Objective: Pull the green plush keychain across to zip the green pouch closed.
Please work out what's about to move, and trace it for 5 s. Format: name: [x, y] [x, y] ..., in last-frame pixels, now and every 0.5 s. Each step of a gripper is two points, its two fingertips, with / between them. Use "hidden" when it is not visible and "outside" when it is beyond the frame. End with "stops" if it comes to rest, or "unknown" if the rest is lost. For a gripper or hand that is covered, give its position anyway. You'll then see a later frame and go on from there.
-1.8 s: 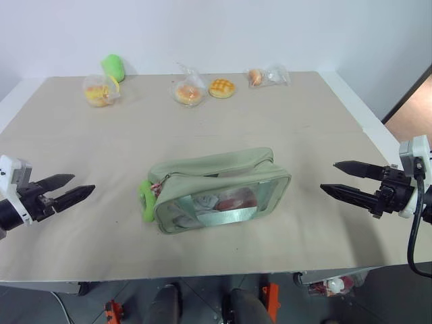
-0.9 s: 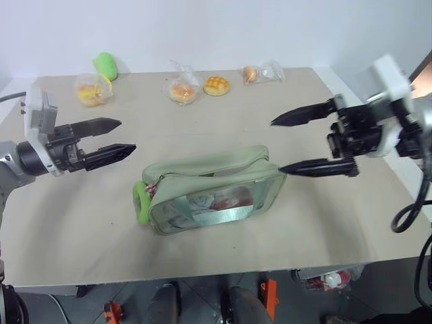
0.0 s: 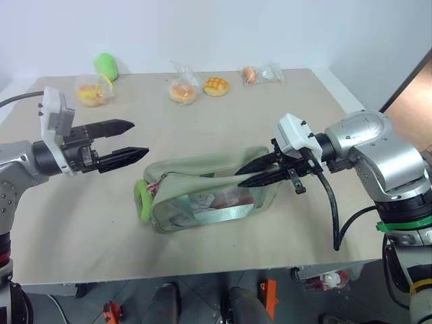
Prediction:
green pouch: [212, 189] [214, 188] [216, 172] [217, 156] [217, 155] [216, 159] [216, 161] [215, 161] stops
green plush keychain: [143, 200] [145, 198] [149, 178] [154, 157] [154, 154] [153, 157] [152, 159] [151, 159] stops
left gripper: [134, 125]/[149, 150] [148, 129]/[156, 161] [139, 118]/[147, 145] [130, 107]/[138, 130] [127, 109]/[135, 130] [137, 124]/[144, 148] [131, 136]/[139, 158] [143, 136]/[150, 159] [140, 130]/[148, 149] [132, 144]/[144, 157] [135, 152]/[148, 162]
right gripper: [234, 175]/[238, 186] [240, 173]/[238, 183] [239, 151]/[235, 161] [237, 129]/[232, 139] [246, 117]/[243, 133] [263, 104]/[261, 129] [289, 118]/[286, 145] [279, 139]/[274, 162] [273, 152]/[268, 164] [272, 154]/[267, 160] [271, 154]/[266, 160]

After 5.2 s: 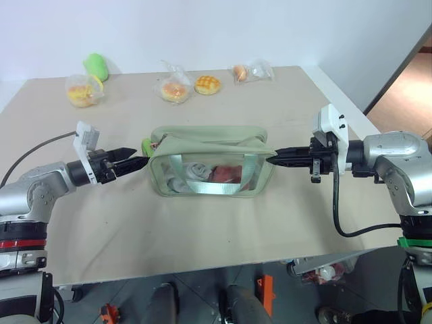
green plush keychain: [149, 155] [151, 153] [154, 149] [155, 120] [179, 92] [208, 114] [205, 124] [203, 126] stops
left gripper: [137, 151]/[150, 159] [142, 151]/[152, 158] [150, 151]/[155, 155] [157, 123]/[158, 127] [182, 87]/[183, 92] [207, 96]/[209, 106] [182, 93]/[190, 118] [145, 132]/[153, 153] [147, 144]/[155, 159] [154, 147]/[158, 153] [155, 150]/[159, 154]
right gripper: [271, 154]/[266, 160] [270, 154]/[265, 160] [270, 154]/[265, 160] [269, 154]/[264, 160] [268, 154]/[263, 160] [267, 154]/[263, 160] [266, 153]/[261, 159] [264, 153]/[259, 159] [263, 154]/[257, 160] [264, 149]/[257, 158] [269, 96]/[263, 118]

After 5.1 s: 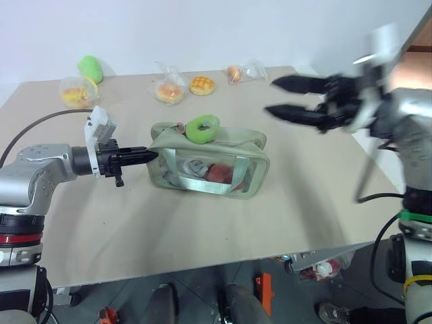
green pouch: [208, 160] [210, 159] [210, 159] [211, 159] [212, 159] [214, 159] [215, 156] [214, 152] [213, 155] [210, 156] [208, 155]
green plush keychain: [203, 129] [205, 127] [205, 127] [205, 126] [208, 119] [220, 105] [257, 106] [306, 126] [281, 166] [269, 174] [264, 174]
left gripper: [155, 151]/[159, 155] [156, 150]/[161, 153] [157, 149]/[161, 153] [157, 149]/[161, 153] [157, 149]/[162, 152] [160, 147]/[165, 151] [161, 147]/[166, 150] [161, 148]/[165, 151] [161, 150]/[165, 153] [154, 148]/[161, 155] [142, 144]/[155, 159]
right gripper: [271, 83]/[264, 108] [229, 101]/[228, 129] [213, 114]/[217, 141] [201, 117]/[206, 141] [207, 119]/[210, 127] [223, 98]/[226, 106] [261, 97]/[264, 105] [309, 122]/[312, 128] [281, 167]/[283, 172] [283, 167]/[282, 179] [302, 151]/[294, 176]

